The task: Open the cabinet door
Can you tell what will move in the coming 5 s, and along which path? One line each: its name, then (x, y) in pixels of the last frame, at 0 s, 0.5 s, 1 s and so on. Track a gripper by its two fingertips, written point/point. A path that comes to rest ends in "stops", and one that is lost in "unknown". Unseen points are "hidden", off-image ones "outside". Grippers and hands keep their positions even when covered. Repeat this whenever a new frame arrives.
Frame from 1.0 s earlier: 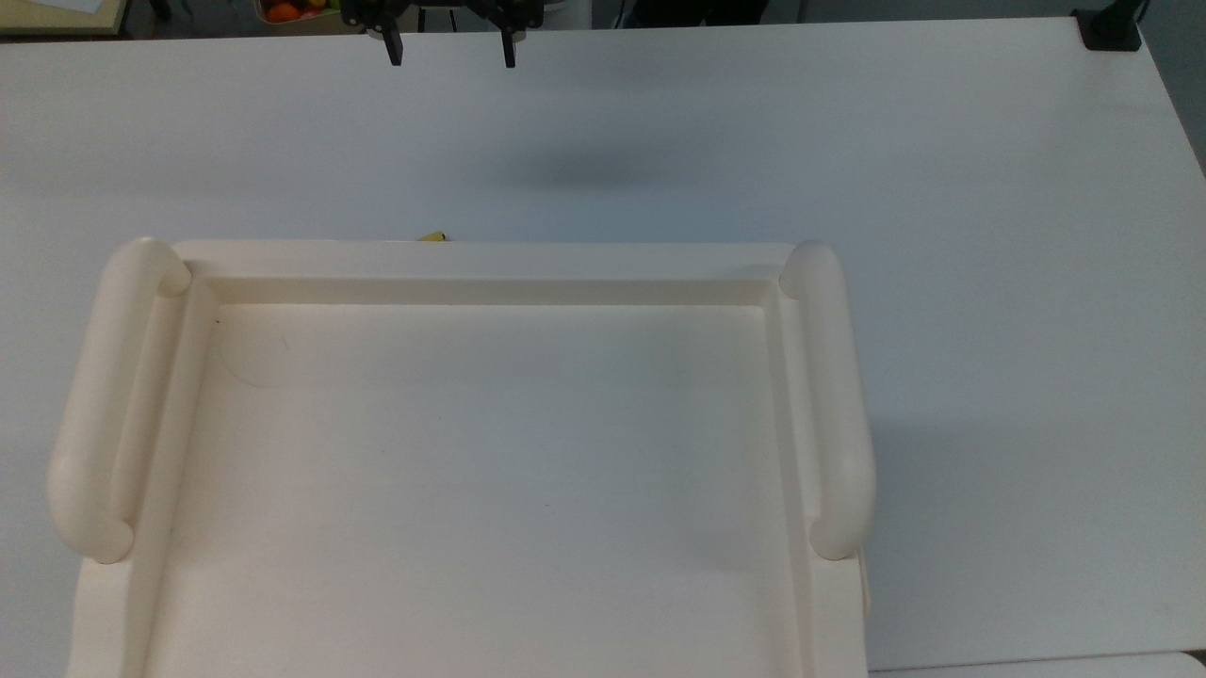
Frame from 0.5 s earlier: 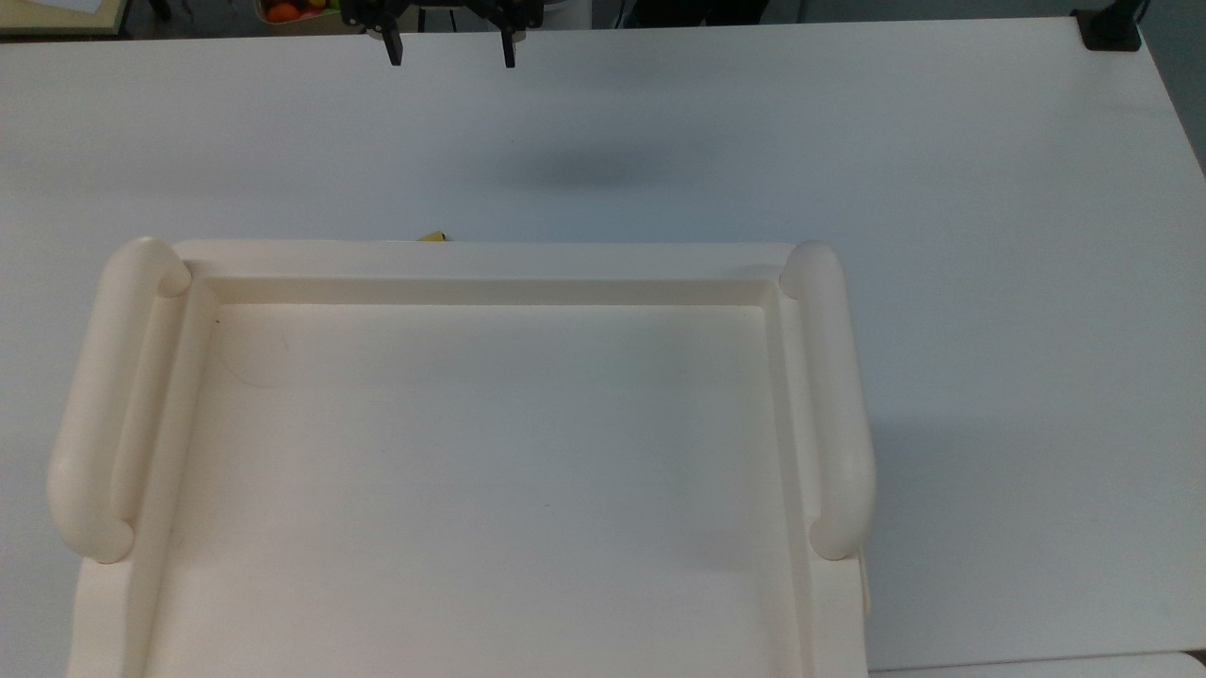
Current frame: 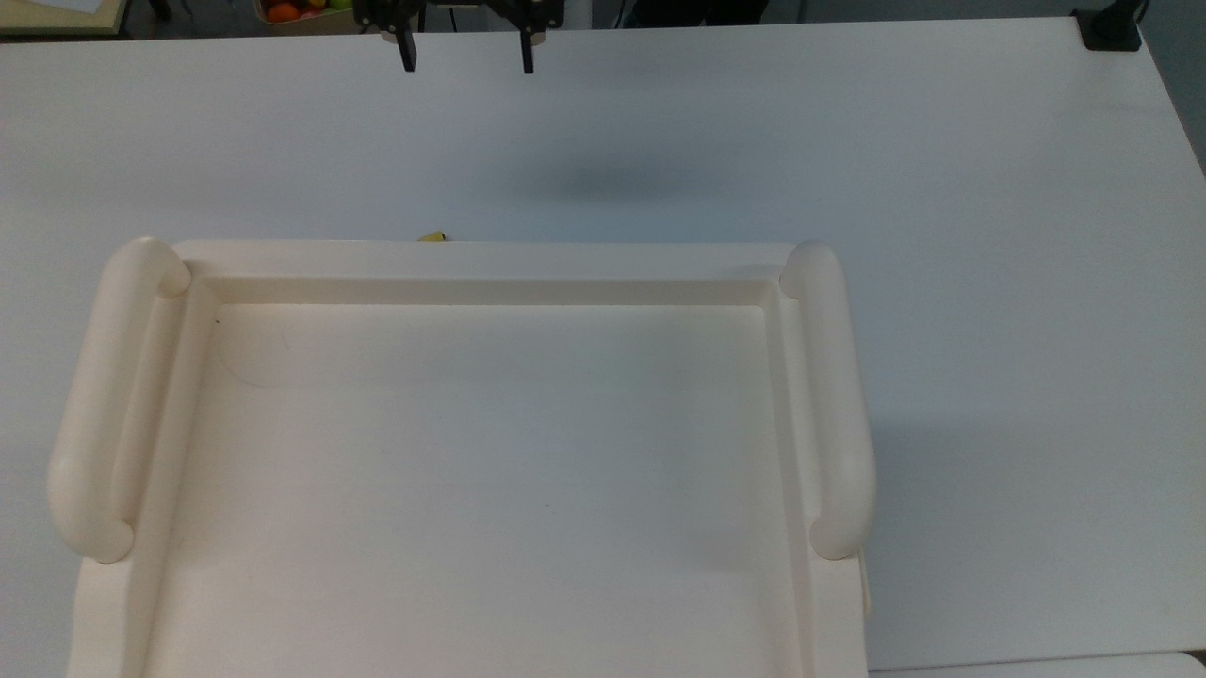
gripper: (421, 68)/(529, 70) (494, 140)/(611, 145) (532, 236)/(658, 237) (588, 299)/(714, 293) (636, 332)/(717, 327) (652, 334)/(701, 332) (676, 332)/(696, 331) (673, 306)/(692, 306) (655, 269)/(683, 269) (603, 191)/(705, 196) (608, 145)/(733, 150)

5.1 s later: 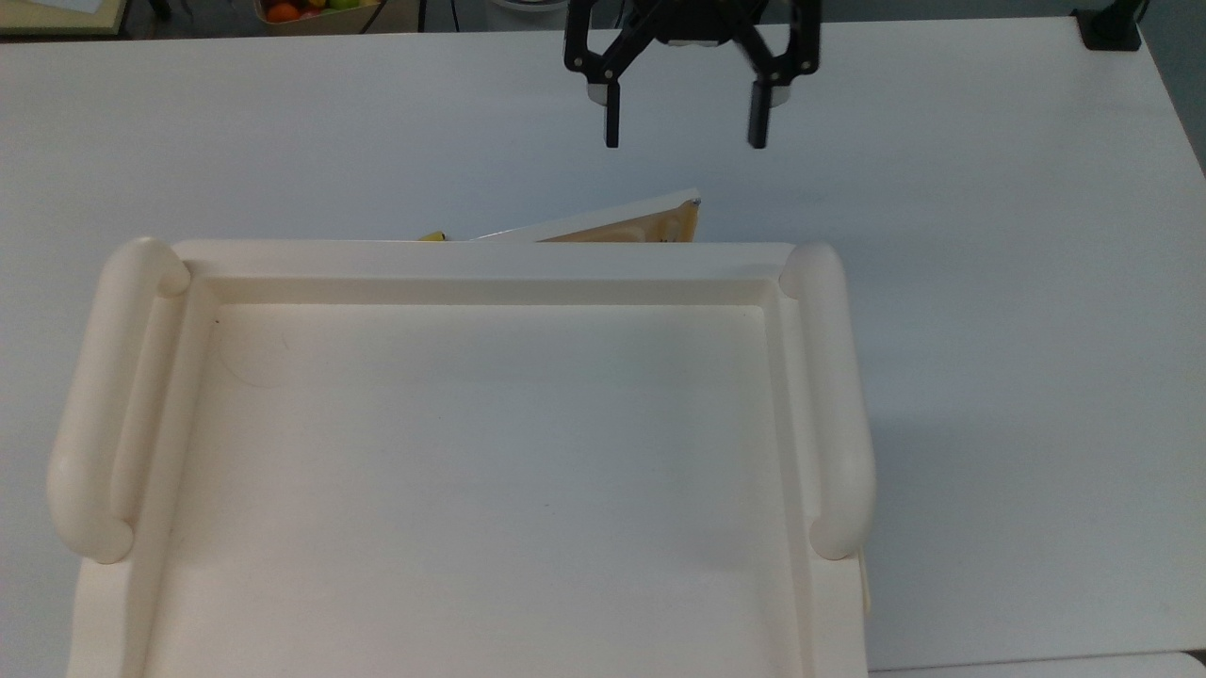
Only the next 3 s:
cream cabinet door: (497, 294) (496, 290) (494, 286) (478, 261) (437, 235) (405, 213) (370, 202)
gripper: (616, 146)/(746, 149) (663, 198)/(811, 189) (667, 215)/(812, 205) (625, 172)/(761, 172) (587, 134)/(711, 140) (555, 99)/(668, 99) (482, 96)/(592, 100)

